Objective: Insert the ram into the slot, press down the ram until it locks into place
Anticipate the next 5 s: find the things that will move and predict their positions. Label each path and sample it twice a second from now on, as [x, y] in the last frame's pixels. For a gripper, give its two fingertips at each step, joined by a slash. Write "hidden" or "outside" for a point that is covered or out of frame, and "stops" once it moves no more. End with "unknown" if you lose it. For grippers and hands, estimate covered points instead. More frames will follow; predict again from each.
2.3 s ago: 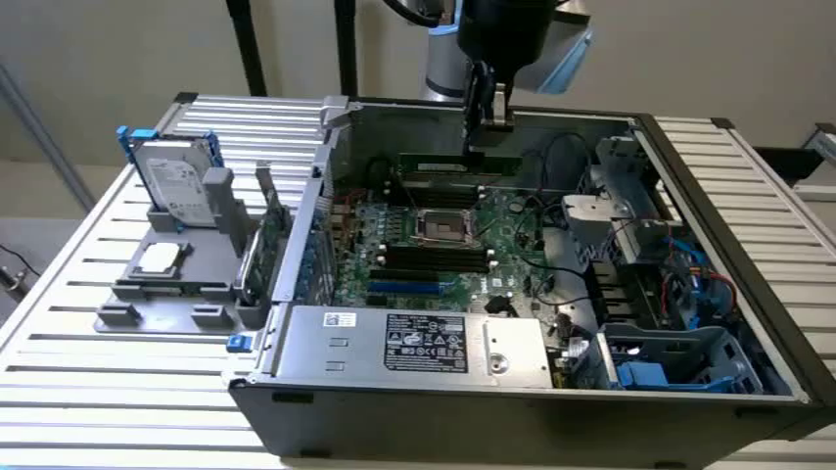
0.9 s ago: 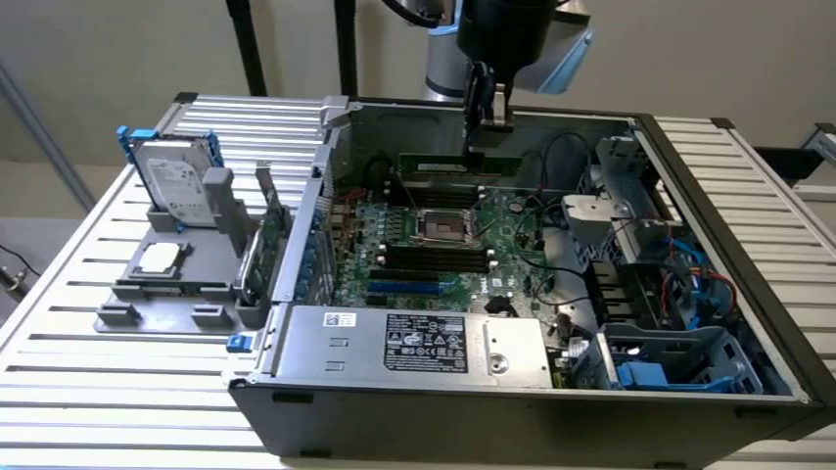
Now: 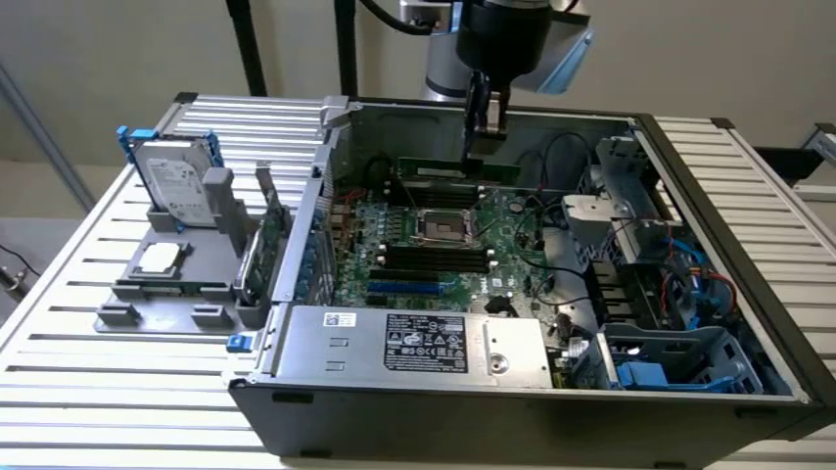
green RAM stick: [458, 171] [456, 177] [452, 183] [447, 189] [444, 198] [443, 206] [442, 212] [441, 218] [441, 224] [440, 230] [439, 236]
gripper: [472, 161]/[472, 163] [470, 166]/[470, 168] [465, 172]/[465, 174] [459, 179]/[459, 180] [456, 186]/[456, 188] [454, 195]/[454, 196] [452, 202]/[452, 203] [451, 208]/[451, 209] [450, 213]/[450, 215] [449, 219]/[449, 220] [448, 224]/[448, 225]

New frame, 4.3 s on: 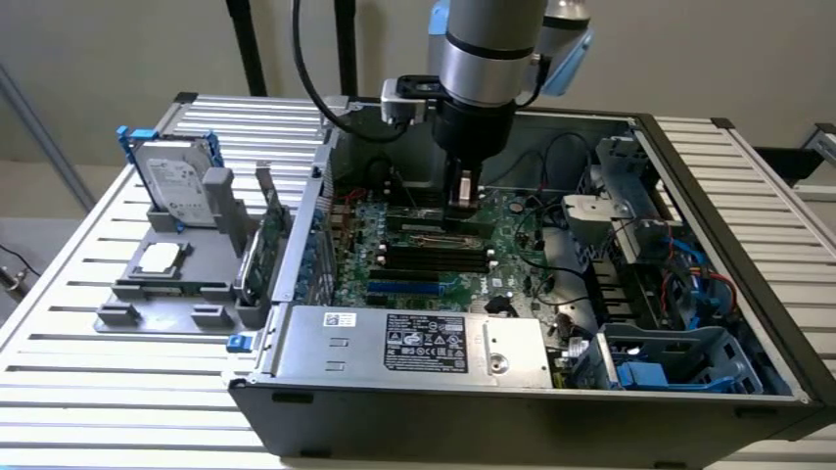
green RAM stick: [440, 227] [439, 234] [439, 238] [438, 240] [438, 242] stops
gripper: [450, 216]/[450, 218] [448, 222]/[448, 223] [447, 227]/[447, 228] [447, 230]/[447, 231] stops

